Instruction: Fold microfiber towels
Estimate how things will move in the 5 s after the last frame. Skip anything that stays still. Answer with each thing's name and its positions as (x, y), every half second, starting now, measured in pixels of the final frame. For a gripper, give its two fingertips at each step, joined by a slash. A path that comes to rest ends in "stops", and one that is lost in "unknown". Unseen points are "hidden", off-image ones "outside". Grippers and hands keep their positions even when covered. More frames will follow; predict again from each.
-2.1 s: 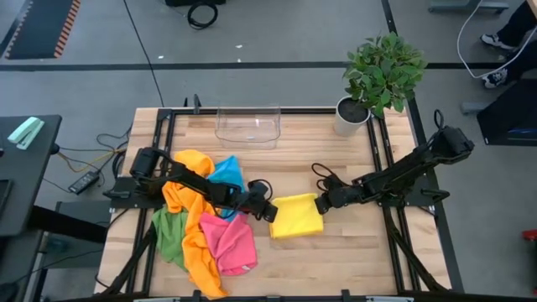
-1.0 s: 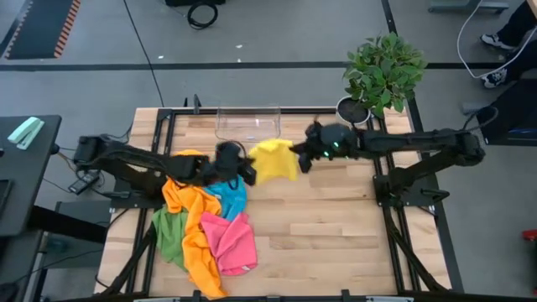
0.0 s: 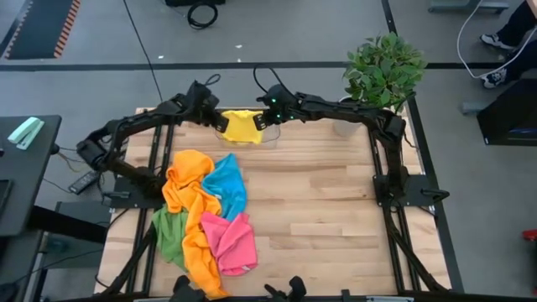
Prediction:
orange towel: (190, 168) (190, 168) (190, 168) (190, 168) (190, 168) (190, 168) (191, 167) (206, 163) (254, 173) (276, 205) (275, 205)
robot's left gripper: (225, 121)/(226, 121) (232, 123)/(233, 124) (231, 113)/(236, 115) (239, 118)/(240, 118) (216, 173)/(217, 175) (198, 168)/(200, 180) (193, 162)/(193, 163) (208, 136)/(208, 136) (279, 179)/(279, 179) (290, 213)/(290, 213) (288, 203)/(289, 204)
robot's right gripper: (262, 119)/(262, 119) (266, 119)/(267, 118) (268, 112)/(274, 110) (274, 125)/(279, 119) (282, 170)/(284, 165) (283, 196)/(286, 191) (280, 208)/(283, 205) (294, 222)/(295, 214) (335, 193)/(336, 184) (323, 223)/(324, 215) (306, 233)/(307, 225)

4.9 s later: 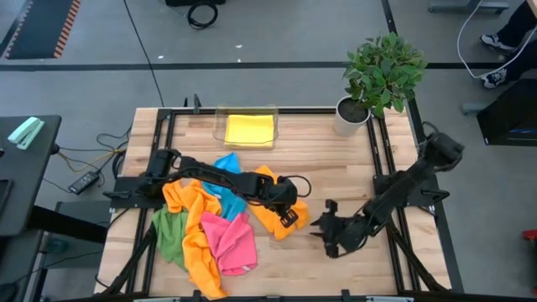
robot's left gripper: (288, 206)/(289, 207) (287, 200)/(287, 200) (284, 199)/(284, 199) (285, 198)/(285, 199) (275, 195)/(278, 200) (285, 217)/(286, 234) (283, 229)/(283, 242) (283, 231)/(283, 231) (277, 204)/(277, 204) (266, 186)/(267, 186) (267, 193)/(267, 193)
robot's right gripper: (309, 233)/(310, 225) (297, 221)/(299, 213) (298, 221)/(299, 213) (297, 219)/(298, 212) (300, 216)/(300, 216) (302, 207)/(302, 206) (304, 207)/(304, 207) (310, 209)/(310, 209) (332, 206)/(332, 206) (310, 226)/(311, 223) (304, 236)/(311, 227)

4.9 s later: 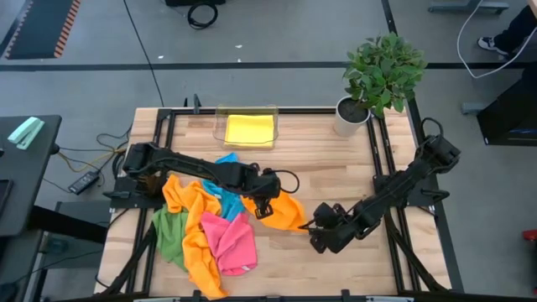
orange towel: (275, 207) (281, 204) (287, 200) (305, 162) (303, 158) (296, 209) (299, 222) (307, 187) (309, 165) (312, 194) (315, 240)
robot's left gripper: (267, 193)/(267, 193) (268, 192)/(268, 193) (267, 192)/(267, 192) (271, 136)/(271, 137) (266, 151)/(266, 151) (260, 240)/(260, 241) (264, 242)/(264, 242) (284, 168)/(284, 169) (275, 141)/(275, 141) (268, 251)/(268, 252) (280, 228)/(280, 228)
robot's right gripper: (308, 234)/(315, 225) (302, 227)/(309, 220) (324, 209)/(324, 209) (346, 134)/(346, 134) (350, 151)/(350, 151) (334, 255)/(334, 255) (343, 266)/(343, 266) (350, 173)/(350, 173) (352, 149)/(352, 149) (342, 261)/(342, 261) (355, 259)/(355, 259)

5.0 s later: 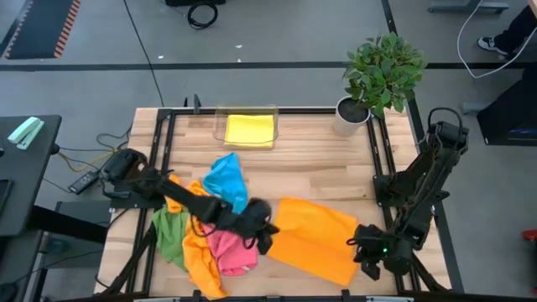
orange towel: (315, 240) (314, 236) (312, 233) stops
robot's left gripper: (280, 228)/(280, 228) (281, 210)/(282, 211) (282, 195)/(282, 196) (282, 186)/(285, 191) (280, 207)/(282, 211) (275, 191)/(283, 197) (276, 195)/(284, 202) (277, 195)/(284, 201) (277, 195)/(283, 200) stops
robot's right gripper: (355, 259)/(355, 259) (353, 226)/(353, 226) (353, 222)/(353, 222) (354, 223)/(358, 219) (349, 225)/(352, 222) (350, 222)/(352, 220) (349, 223)/(355, 219) (350, 220)/(358, 215) (352, 222)/(357, 219) stops

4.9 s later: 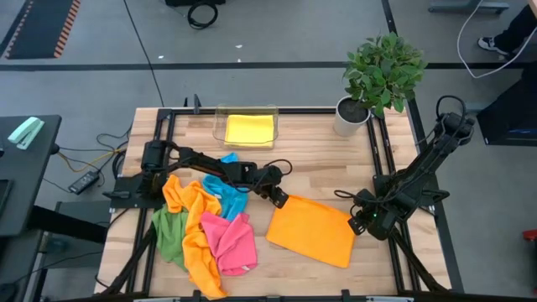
robot's left gripper: (281, 195)/(283, 197) (289, 195)/(290, 195) (293, 194)/(293, 194) (294, 189)/(295, 190) (287, 193)/(291, 195) (281, 203)/(285, 206) (272, 219)/(276, 221) (274, 221)/(278, 224) (275, 225)/(276, 225) (278, 227)/(278, 227) (270, 242)/(271, 242)
robot's right gripper: (355, 220)/(356, 220) (357, 221)/(357, 220) (359, 223)/(360, 223) (368, 220)/(368, 219) (365, 218)/(371, 214) (356, 217)/(362, 213) (354, 219)/(360, 215) (355, 219)/(360, 215) (354, 218)/(359, 214) (354, 217)/(359, 213) (350, 221)/(355, 217)

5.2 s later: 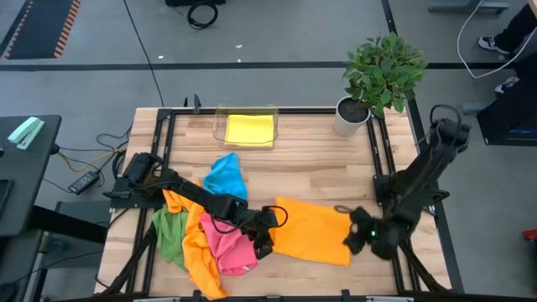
orange towel: (310, 232) (311, 232) (311, 232) (312, 233) (316, 226) (323, 166) (307, 203) (304, 224) (306, 235) (307, 240) (307, 240)
robot's left gripper: (273, 243)/(273, 243) (274, 241)/(274, 242) (274, 241)/(274, 242) (274, 241)/(274, 241) (280, 213)/(280, 213) (279, 145)/(279, 145) (262, 219)/(262, 219) (259, 242)/(259, 242) (266, 232)/(269, 236) (270, 219)/(272, 225) (267, 210)/(271, 212)
robot's right gripper: (344, 245)/(349, 241) (348, 260)/(354, 257) (344, 265)/(349, 263) (350, 269)/(351, 269) (364, 243)/(364, 243) (371, 169)/(371, 169) (341, 239)/(341, 239) (346, 269)/(346, 269) (358, 277)/(361, 274) (343, 267)/(347, 264) (343, 263)/(346, 260)

